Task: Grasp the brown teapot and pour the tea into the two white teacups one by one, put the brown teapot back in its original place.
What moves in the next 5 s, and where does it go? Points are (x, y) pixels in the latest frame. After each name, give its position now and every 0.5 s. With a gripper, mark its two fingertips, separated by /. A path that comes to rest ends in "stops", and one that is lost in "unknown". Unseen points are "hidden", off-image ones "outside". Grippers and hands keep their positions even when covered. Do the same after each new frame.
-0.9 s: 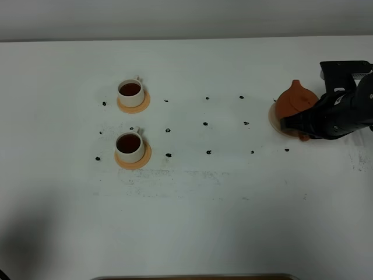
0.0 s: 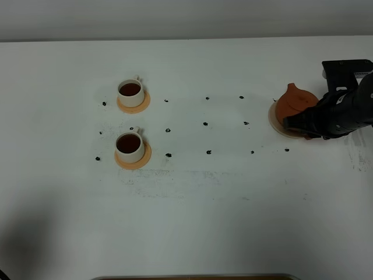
black robot gripper: (300, 131)/(309, 126) (305, 126)/(309, 112) (319, 86)/(321, 68) (332, 62)/(333, 43) outside outside outside outside outside outside outside

